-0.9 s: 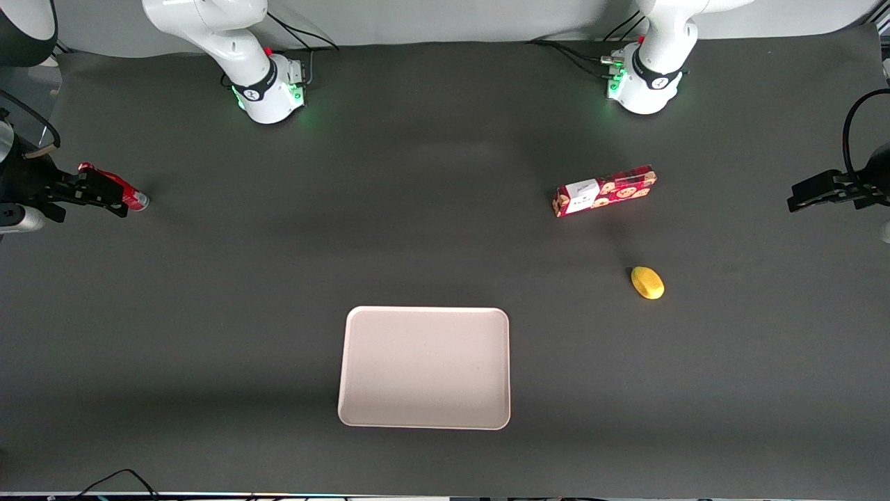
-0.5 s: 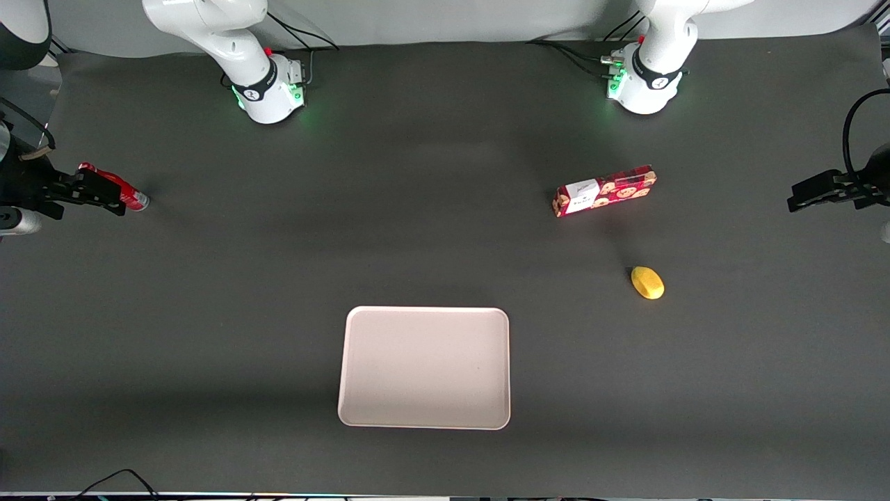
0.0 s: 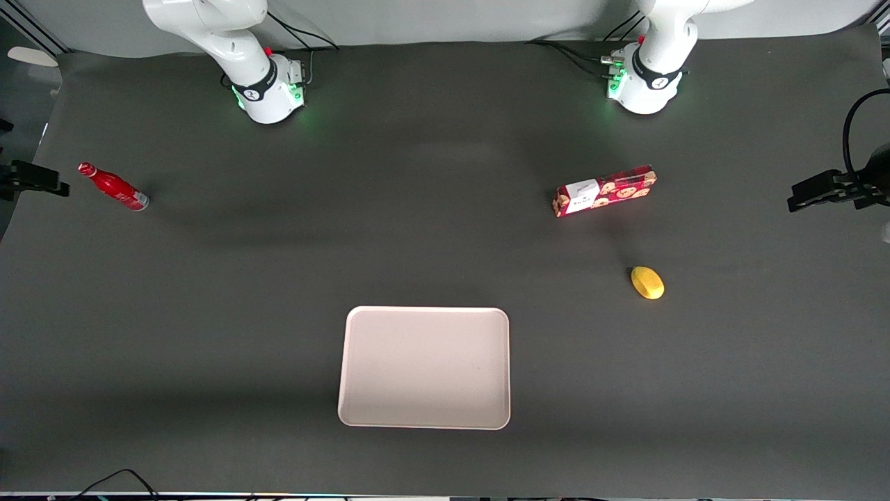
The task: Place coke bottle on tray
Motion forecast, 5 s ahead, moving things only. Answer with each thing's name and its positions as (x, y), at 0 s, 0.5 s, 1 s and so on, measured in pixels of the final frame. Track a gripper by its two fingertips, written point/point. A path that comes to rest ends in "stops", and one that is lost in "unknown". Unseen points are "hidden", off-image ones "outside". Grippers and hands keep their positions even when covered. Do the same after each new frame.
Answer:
red coke bottle: (117, 188) (117, 188) (117, 188) (117, 188) (117, 188) (115, 188) (89, 191) (98, 200) (176, 218) (257, 258) (330, 309)
gripper: (17, 196)/(68, 192) (35, 205)/(81, 200) (66, 191)/(105, 187) (74, 181)/(109, 177) (81, 173)/(109, 171) (89, 172)/(100, 170) (78, 178)/(91, 175) (26, 161)/(45, 157) (100, 165)/(121, 162) (232, 238)/(251, 238) (337, 313)/(350, 318)

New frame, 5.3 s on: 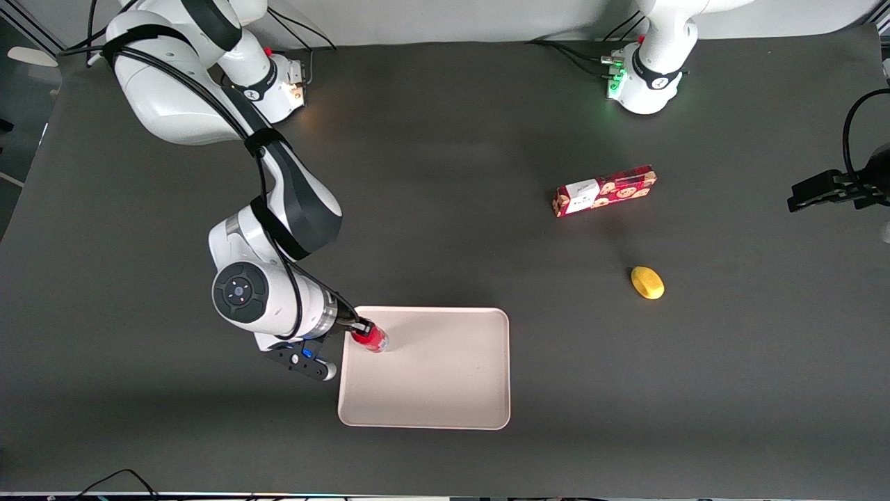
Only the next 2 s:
gripper: (351, 320)/(364, 325) (351, 328)/(364, 333) (339, 326)/(369, 339) (289, 291)/(337, 301) (149, 185)/(209, 186)

